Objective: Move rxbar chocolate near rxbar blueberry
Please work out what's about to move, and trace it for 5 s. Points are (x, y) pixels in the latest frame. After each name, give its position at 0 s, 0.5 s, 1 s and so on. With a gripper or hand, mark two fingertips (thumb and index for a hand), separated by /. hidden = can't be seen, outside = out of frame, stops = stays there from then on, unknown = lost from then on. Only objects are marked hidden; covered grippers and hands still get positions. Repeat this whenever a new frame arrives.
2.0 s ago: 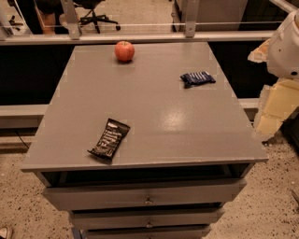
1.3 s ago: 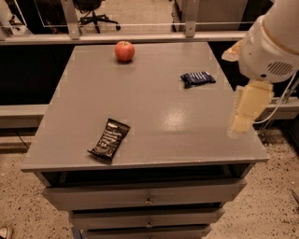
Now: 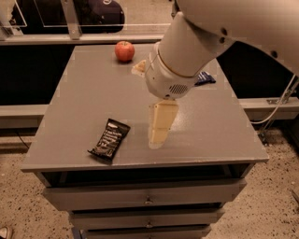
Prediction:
black chocolate rxbar: (110, 140) (110, 140) (110, 140) (110, 140) (110, 140) (110, 140) (110, 140) (109, 141) (109, 145) (109, 147) (110, 148)
robot gripper: (155, 146)/(133, 71) (135, 152)/(114, 79) (116, 158)/(96, 88) (100, 164)/(82, 97) (102, 167)/(87, 103) (109, 167)/(95, 107) (113, 168)/(99, 115) (113, 167)/(99, 121) (111, 165)/(100, 132) (110, 163)/(102, 138) (110, 161)/(103, 139)
background person's hand: outside outside outside outside outside outside (101, 22)/(98, 25) (123, 16)/(119, 18) (154, 8)/(156, 12) (102, 4)/(106, 6) outside

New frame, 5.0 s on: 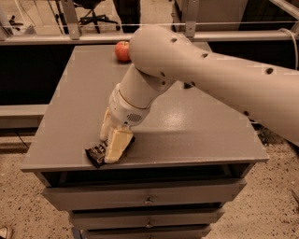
black chocolate rxbar: (110, 148) (126, 116) (132, 96) (137, 91) (156, 86) (178, 83) (194, 81) (207, 83) (214, 87) stops
robot gripper: (110, 161)/(103, 139) (125, 125)/(119, 106) (131, 105)/(125, 85) (136, 100)/(130, 79) (154, 95)/(149, 76) (175, 91)/(172, 74) (192, 89)/(191, 73) (203, 90)/(203, 74) (212, 93)/(212, 77) stops

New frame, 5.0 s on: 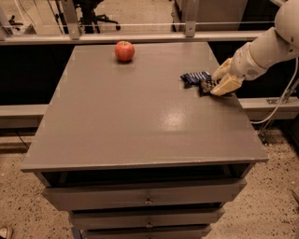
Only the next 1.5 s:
robot gripper: (214, 93)/(214, 78) (219, 95)/(223, 60) (224, 97)/(233, 42) (228, 99)/(240, 30)

